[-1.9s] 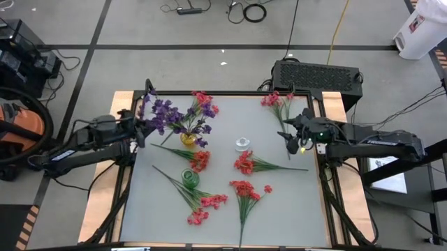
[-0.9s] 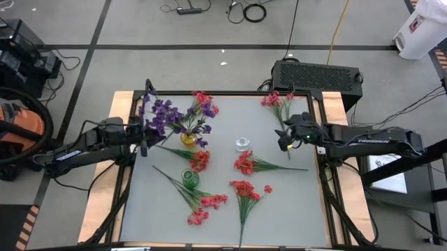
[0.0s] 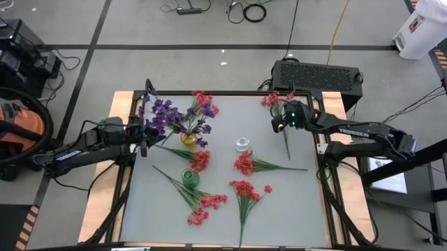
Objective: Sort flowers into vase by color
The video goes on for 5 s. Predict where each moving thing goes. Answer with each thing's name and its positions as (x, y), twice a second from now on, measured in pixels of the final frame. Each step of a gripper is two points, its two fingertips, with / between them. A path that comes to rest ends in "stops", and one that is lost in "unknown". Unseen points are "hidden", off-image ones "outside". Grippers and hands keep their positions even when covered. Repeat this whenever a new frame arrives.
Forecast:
pink flower bunch: (279, 112) (279, 112) (279, 112) (279, 112) (278, 112) (276, 112) (268, 106) (257, 96) (247, 97) (249, 105) (263, 107)
robot's right gripper: (275, 118)/(284, 114) (279, 122)/(288, 118) (278, 126)/(288, 122) (280, 126)/(288, 122) (280, 127)/(284, 126) (282, 126)/(282, 126) (274, 120)/(274, 120) (263, 111)/(263, 111) (256, 114)/(256, 114) (254, 120)/(254, 120) (262, 123)/(262, 123)

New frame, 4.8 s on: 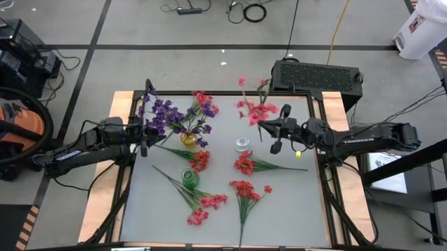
pink flower bunch: (257, 107) (272, 107) (263, 107) (253, 107) (247, 108) (242, 110) (237, 116) (230, 126) (223, 139) stops
robot's right gripper: (258, 122)/(258, 122) (263, 123)/(263, 123) (258, 122)/(258, 122) (245, 120)/(245, 120) (244, 121)/(244, 121) (242, 124)/(242, 124) (241, 128)/(242, 125) (242, 132)/(244, 123) (252, 142)/(254, 131) (260, 159)/(261, 149) (263, 172)/(264, 162)

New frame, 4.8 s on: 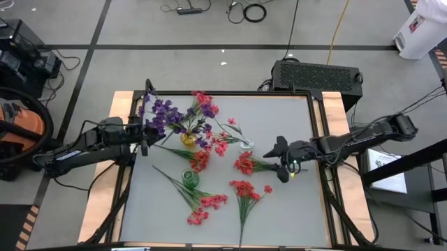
red flower bunch: (256, 164) (256, 164) (256, 164) (256, 164) (255, 161) (252, 156) (260, 140) (271, 121) stops
robot's right gripper: (263, 168)/(263, 158) (264, 174)/(265, 165) (264, 173)/(266, 163) (265, 169)/(265, 168) (265, 170)/(265, 169) (259, 162)/(259, 162) (270, 140)/(270, 140) (273, 130)/(273, 130) (271, 131)/(271, 131) stops

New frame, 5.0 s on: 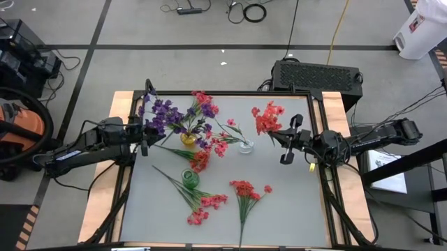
red flower bunch: (267, 120) (265, 126) (257, 135) (242, 146) (235, 148) (237, 146) (239, 140) (240, 134) stops
robot's left gripper: (165, 131)/(166, 136) (165, 131)/(166, 136) (166, 133)/(166, 138) (163, 146)/(161, 152) (140, 148)/(134, 155) (151, 139)/(145, 147) (182, 127)/(177, 135) (212, 129)/(209, 138) (229, 131)/(225, 141) (239, 136)/(236, 145) (242, 139)/(239, 148)
robot's right gripper: (269, 132)/(269, 132) (269, 136)/(269, 136) (260, 147)/(260, 147) (244, 154)/(244, 154) (242, 155)/(242, 155) (242, 155)/(242, 155) (241, 148)/(241, 148) (243, 140)/(243, 140) stops

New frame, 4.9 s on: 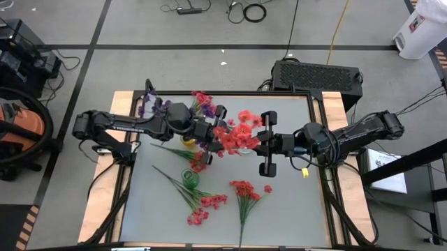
red flower bunch: (240, 133) (235, 134) (232, 136) (212, 141) (173, 150) (161, 162) (165, 166) (168, 164) (173, 160) (178, 157) (183, 155)
robot's left gripper: (241, 139)/(238, 148) (242, 139)/(239, 148) (240, 144)/(240, 145) (227, 144)/(227, 145) (183, 154)/(183, 155) (168, 166)/(168, 167) (172, 173)/(172, 173) (174, 172)/(174, 173) (181, 165)/(181, 166) (182, 166)/(182, 167) (186, 162)/(184, 166)
robot's right gripper: (241, 141)/(241, 141) (240, 143)/(240, 143) (239, 144)/(239, 143) (238, 149)/(239, 139) (238, 151)/(238, 140) (236, 155)/(236, 145) (235, 158)/(235, 148) (236, 160)/(236, 151) stops

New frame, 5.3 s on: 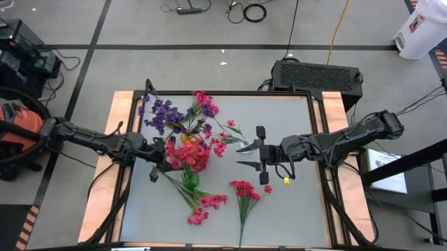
red flower bunch: (186, 154) (172, 160) (170, 158) (172, 154) stops
red flower bunch: (192, 158) (192, 158) (192, 158) (192, 158) (192, 158) (192, 158) (192, 158) (192, 158) (192, 157) (194, 154) (196, 149)
robot's left gripper: (187, 163)/(184, 169) (178, 167)/(174, 173) (171, 167)/(167, 173) (170, 162)/(168, 168) (173, 154)/(173, 160) (174, 153)/(174, 159) (173, 150)/(174, 156) (174, 149)/(176, 155) (174, 148)/(176, 153) (175, 149)/(176, 154) (176, 158)/(176, 158)
robot's right gripper: (237, 161)/(237, 152) (237, 161)/(237, 152) (239, 163)/(239, 155) (243, 173)/(243, 165) (248, 188)/(247, 179) (245, 197)/(244, 188) stops

